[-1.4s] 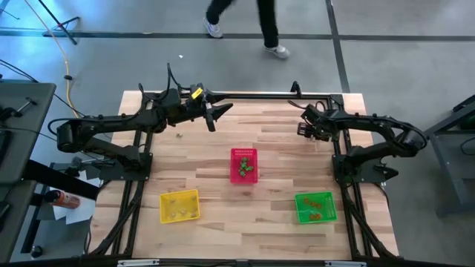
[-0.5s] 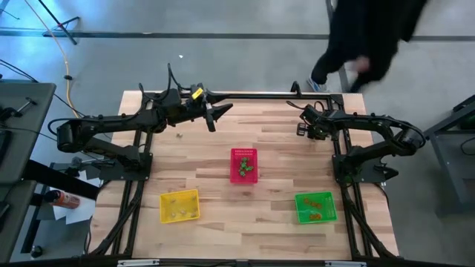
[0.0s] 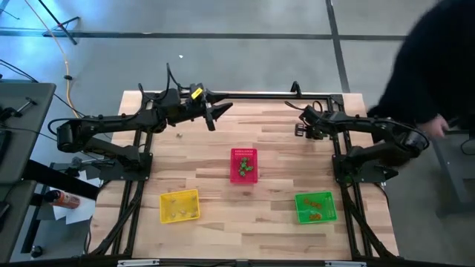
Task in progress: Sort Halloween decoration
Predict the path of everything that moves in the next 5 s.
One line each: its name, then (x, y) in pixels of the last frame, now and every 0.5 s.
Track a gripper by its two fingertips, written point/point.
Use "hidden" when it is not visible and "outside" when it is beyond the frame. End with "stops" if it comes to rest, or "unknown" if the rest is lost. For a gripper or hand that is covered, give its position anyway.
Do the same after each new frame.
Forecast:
small translucent gray decoration: (312, 139) (294, 128) (276, 116) (262, 115) (254, 127) (217, 165) (189, 191) (183, 199) (184, 204) (184, 208) (183, 211)
robot's left gripper: (230, 95)/(233, 103) (230, 95)/(233, 103) (230, 95)/(233, 103) (230, 95)/(233, 103) (229, 92)/(232, 100) (225, 104)/(221, 110) (199, 119)/(194, 129) stops
robot's right gripper: (309, 135)/(311, 135) (290, 115)/(291, 116) (271, 105)/(272, 105) (266, 110)/(266, 109) (255, 125)/(255, 124) (218, 167)/(218, 165) (187, 191)/(187, 190) (185, 198)/(185, 197) (186, 207)/(186, 202) (188, 191)/(188, 183) (225, 163)/(225, 155)

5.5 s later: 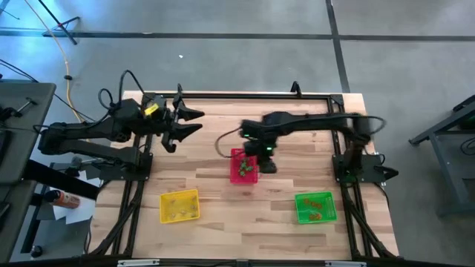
robot's left gripper: (204, 115)/(203, 125) (221, 118)/(222, 128) (232, 126)/(234, 136) (215, 126)/(219, 134) (174, 132)/(180, 138) (177, 132)/(179, 140) (178, 132)/(177, 140) (182, 131)/(180, 139) (179, 135)/(178, 139) (179, 134)/(179, 136) (181, 132)/(181, 133)
robot's right gripper: (259, 171)/(257, 165) (272, 154)/(271, 147) (268, 140)/(267, 131) (266, 130)/(268, 122) (267, 123)/(270, 116) (268, 121)/(271, 115) (268, 123)/(271, 118) stops

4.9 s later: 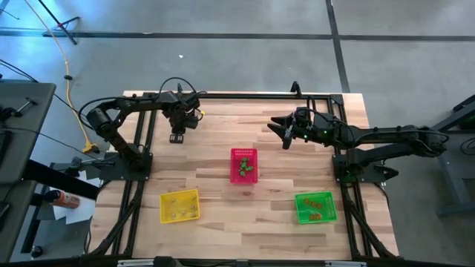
small translucent gray decoration: hidden hidden hidden hidden (214, 117) (227, 121) (228, 120) (221, 127) (197, 169) hidden hidden
robot's left gripper: (181, 131)/(181, 133) (181, 132)/(180, 133) (184, 129)/(184, 130) (197, 120)/(197, 121) (213, 116)/(213, 118) (228, 120)/(227, 122) (229, 120)/(229, 122) (229, 121)/(229, 122) (191, 174)/(191, 175) (174, 211)/(174, 212) (177, 204)/(178, 208)

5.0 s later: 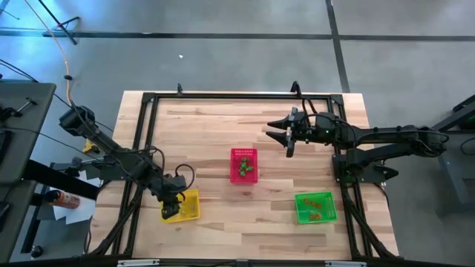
robot's left gripper: (177, 204)/(178, 208) (180, 211)/(181, 218) (172, 237)/(172, 244) (174, 230)/(173, 236) (179, 234)/(178, 240) (179, 235)/(179, 242) (179, 229)/(179, 235) (177, 227)/(177, 233) (179, 228)/(179, 235) (179, 231)/(178, 238) (177, 231)/(175, 237)
robot's right gripper: (266, 132)/(268, 124) (266, 133)/(268, 125) (266, 135)/(268, 127) (267, 132)/(267, 127) (268, 139)/(268, 133) (267, 142)/(268, 136) (267, 146)/(267, 140) stops

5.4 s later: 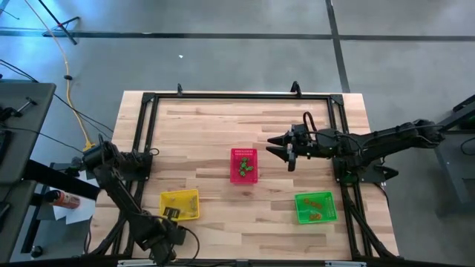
robot's left gripper: (174, 231)/(172, 237) (176, 231)/(175, 237) (175, 232)/(173, 238) (174, 231)/(173, 237) (174, 232)/(173, 236) (173, 233)/(173, 235) (173, 233)/(173, 235) (175, 231)/(174, 233) (186, 224)/(186, 226) (198, 206)/(198, 208) (187, 201)/(187, 203)

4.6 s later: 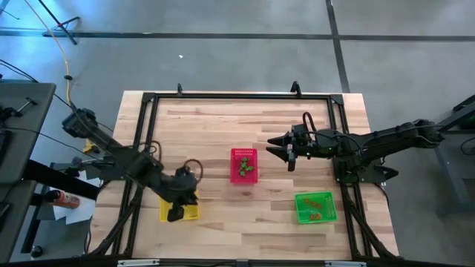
robot's left gripper: (197, 201)/(197, 203) (185, 202)/(185, 203) (181, 199)/(181, 201) (178, 200)/(179, 207) (198, 141)/(201, 151) (222, 102)/(224, 108) (217, 80)/(220, 84) (215, 87)/(216, 91) stops
robot's right gripper: (266, 148)/(268, 141) (266, 148)/(268, 142) (266, 149)/(268, 142) (266, 149)/(268, 142) (269, 129)/(271, 125) (278, 102)/(284, 98) (309, 112)/(317, 113) (310, 126)/(318, 126) (311, 130)/(318, 133) (312, 133)/(319, 135) (312, 134)/(318, 136)

